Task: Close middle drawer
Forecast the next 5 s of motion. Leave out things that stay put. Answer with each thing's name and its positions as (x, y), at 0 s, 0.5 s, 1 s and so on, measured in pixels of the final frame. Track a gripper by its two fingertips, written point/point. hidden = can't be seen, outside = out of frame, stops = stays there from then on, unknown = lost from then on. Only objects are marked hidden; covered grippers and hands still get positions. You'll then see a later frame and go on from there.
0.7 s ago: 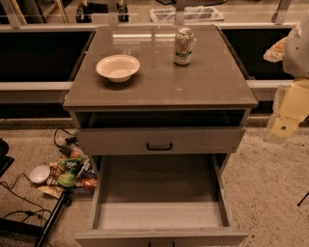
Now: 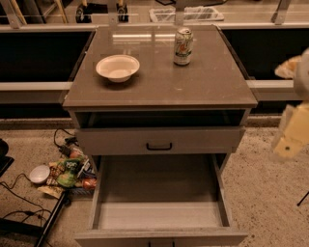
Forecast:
gray drawer with black handle: (161, 200) (161, 200) (161, 200) (161, 200) (161, 200) (161, 200) (161, 200) (161, 200) (161, 198) (161, 193) (161, 185)
robot gripper: (276, 72)/(277, 159) (269, 114)/(259, 196) (261, 155)/(240, 234) (245, 186)/(230, 245) (244, 194)/(229, 245) (234, 218)/(227, 243) (228, 236)/(226, 245) (221, 245)/(221, 245) (211, 244)/(211, 245) (204, 241)/(204, 245) (201, 231)/(201, 235)

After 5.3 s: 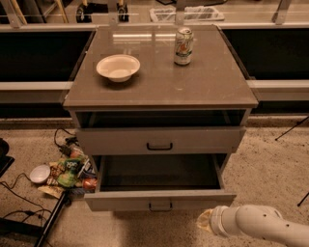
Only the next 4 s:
gray drawer with black handle: (160, 179) (160, 178) (160, 178) (160, 173) (159, 168) (159, 164) stops
robot gripper: (197, 220)/(198, 225) (195, 218)/(196, 222) (188, 210)/(188, 214) (186, 198)/(186, 202) (185, 192)/(185, 196) (184, 186)/(184, 190) (191, 195)/(191, 199) (202, 211)/(202, 216) (214, 227)/(213, 233)

